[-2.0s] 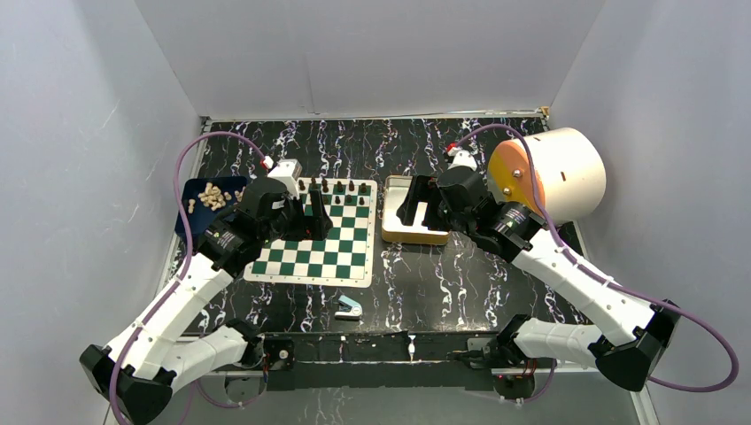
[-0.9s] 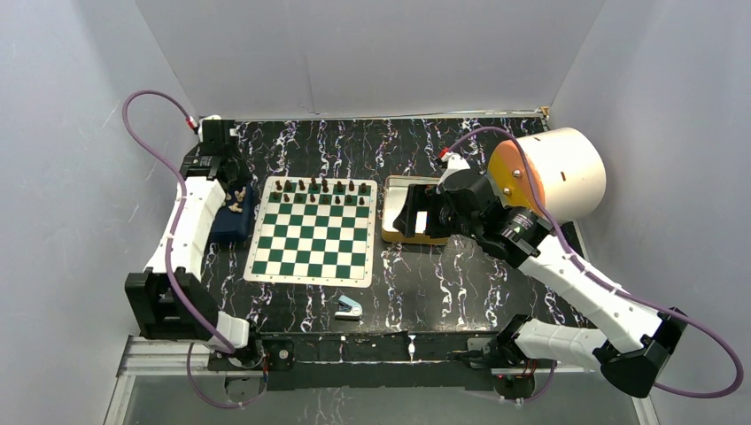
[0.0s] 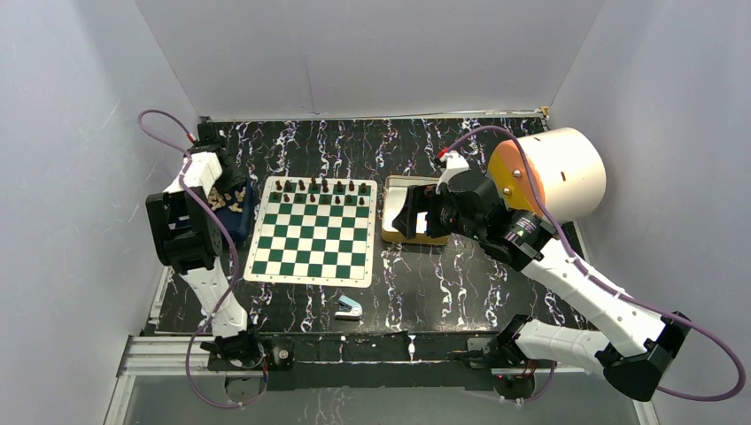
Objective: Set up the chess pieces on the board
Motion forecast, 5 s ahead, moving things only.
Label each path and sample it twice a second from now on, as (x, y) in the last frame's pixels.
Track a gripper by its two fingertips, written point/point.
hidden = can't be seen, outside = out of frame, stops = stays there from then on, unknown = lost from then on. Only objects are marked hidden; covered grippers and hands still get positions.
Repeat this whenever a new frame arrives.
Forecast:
light wooden chess piece: (238, 196) (238, 196) (238, 196) (238, 196) (238, 196) (238, 196) (238, 197) (238, 198) (236, 196) (229, 185) (274, 174)
light wooden chess piece: (228, 196) (228, 196) (228, 196) (228, 196) (228, 196) (228, 196) (228, 196) (229, 199) (230, 199) (225, 186) (269, 178)
robot's left gripper: (230, 190)/(237, 186) (231, 189)/(236, 186) (231, 192)/(237, 188) (234, 192)/(236, 191) (229, 190)/(234, 187) (229, 193)/(235, 190) (231, 195)/(236, 193) (233, 196)/(235, 195) (227, 198)/(229, 197) (220, 180)/(222, 179) (255, 169)/(257, 168)

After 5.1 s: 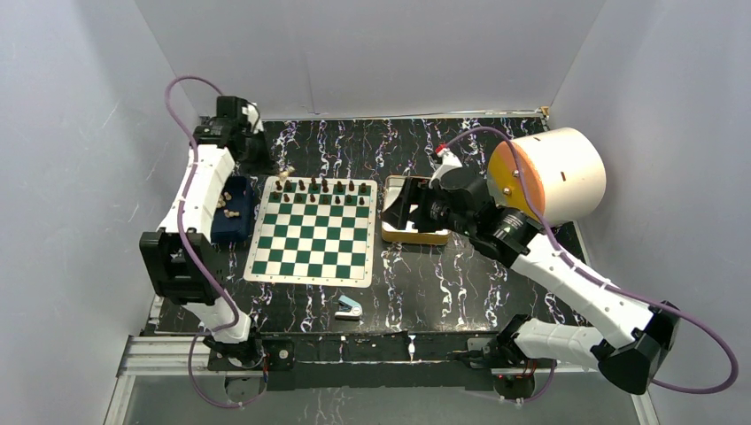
light wooden chess piece: (287, 171) (329, 193) (343, 209) (342, 210) (345, 211) hidden hidden hidden hidden hidden hidden
light wooden chess piece: (282, 176) (323, 195) (338, 210) (337, 209) (327, 215) (298, 223) (282, 228) (282, 231) (282, 234) (283, 236) (295, 238)
robot's left gripper: (276, 172)/(278, 171) (323, 194)/(325, 194) (334, 205)/(336, 204) (334, 206)/(335, 206) (326, 210)/(327, 210) (293, 217)/(295, 216) (277, 224)/(279, 223) (278, 227)/(280, 226) (278, 231)/(280, 231) (278, 231)/(280, 230) (286, 233)/(288, 232)
robot's right gripper: (383, 215)/(407, 215) (355, 204)/(368, 208) (341, 201)/(351, 205) (345, 203)/(349, 204) (352, 212)/(356, 213) (353, 264)/(357, 261) (353, 265)/(356, 262) (351, 267)/(355, 264) (353, 271)/(357, 268) (352, 273)/(361, 269) (344, 267)/(372, 255)

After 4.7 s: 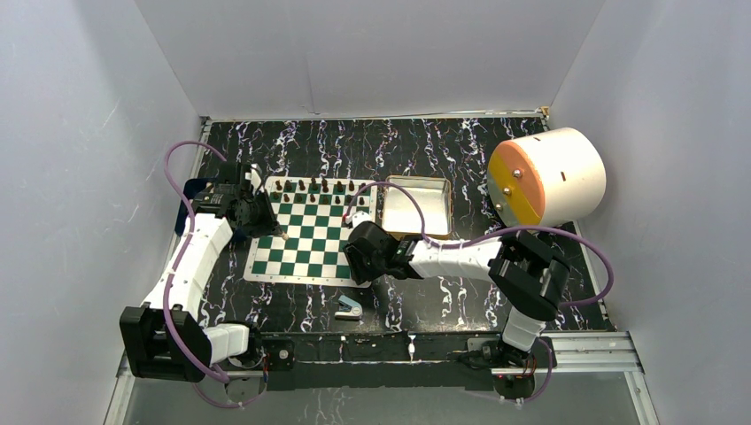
light wooden chess piece: (284, 236) (301, 239) (319, 252) hidden hidden hidden (327, 269) stops
robot's left gripper: (279, 231)/(281, 230) (292, 234)/(294, 234) (318, 247)/(320, 247) (327, 256)/(329, 257) (327, 262)/(329, 262) (326, 264)/(328, 264) (326, 254)/(335, 255) (325, 216)/(336, 216) (241, 185)/(250, 180) (213, 179)/(220, 174) (208, 189)/(213, 186)
robot's right gripper: (352, 276)/(365, 269) (346, 255)/(376, 244) (366, 229)/(398, 223) (383, 221)/(415, 218) (386, 224)/(419, 222) (387, 226)/(419, 223) (382, 231)/(414, 227) (385, 243)/(416, 239) (386, 249)/(416, 243) (390, 245)/(422, 237) (387, 243)/(419, 235)

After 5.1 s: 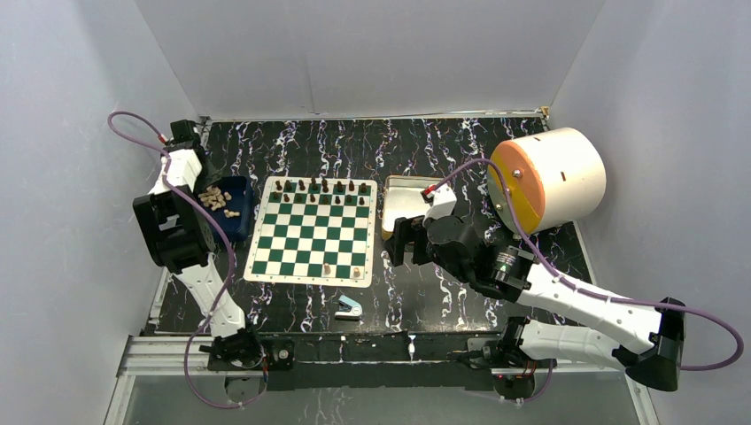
tall light wooden chess piece: (215, 193) (215, 193) (214, 190) (212, 186) (213, 180) (252, 188) (276, 213) (289, 231) (302, 250) (314, 265) (316, 266)
robot's left gripper: (208, 190)/(213, 187) (212, 191)/(217, 188) (212, 188)/(215, 185) (212, 190)/(215, 188) (209, 175)/(213, 173) (249, 181)/(254, 179) (275, 207)/(279, 207) (295, 241)/(299, 240) (307, 255)/(312, 255) stops

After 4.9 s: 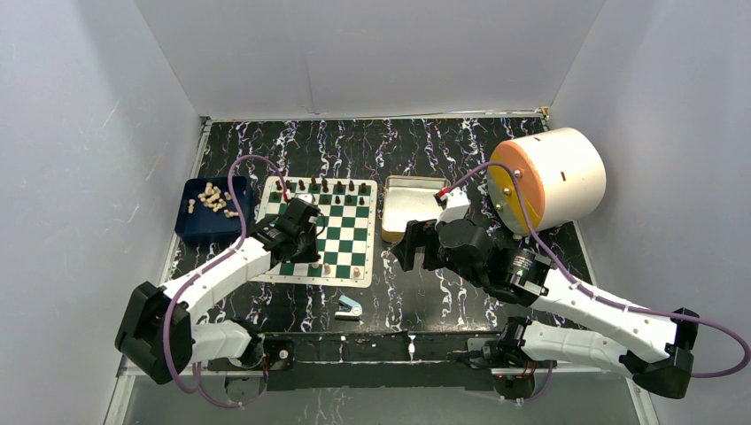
robot's left gripper: (311, 256)/(315, 255) (312, 262)/(317, 262) (312, 262)/(316, 262) (311, 252)/(324, 252) (307, 203)/(323, 202) (243, 175)/(252, 171) (214, 187)/(218, 184) (215, 194)/(219, 191) (216, 197)/(221, 194) stops
robot's right gripper: (394, 248)/(426, 241) (394, 248)/(426, 242) (394, 248)/(426, 242) (394, 248)/(426, 242) (392, 258)/(423, 252) (387, 259)/(418, 250) (382, 256)/(413, 247) (378, 256)/(409, 245) stops

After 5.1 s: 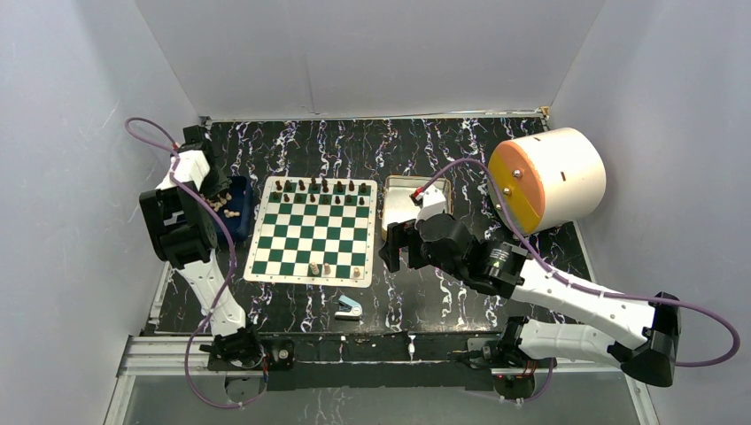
light wooden pawn: (222, 201) (216, 189) (231, 202) (257, 226) (263, 241) (266, 251) stops
robot's left gripper: (219, 199)/(222, 197) (216, 191)/(218, 190) (227, 198)/(230, 197) (253, 228)/(256, 226) (260, 244)/(262, 243) (262, 247)/(265, 246) (260, 253)/(262, 252) (259, 252)/(262, 250) (254, 244)/(263, 240) (233, 215)/(240, 212) (219, 206)/(226, 202)

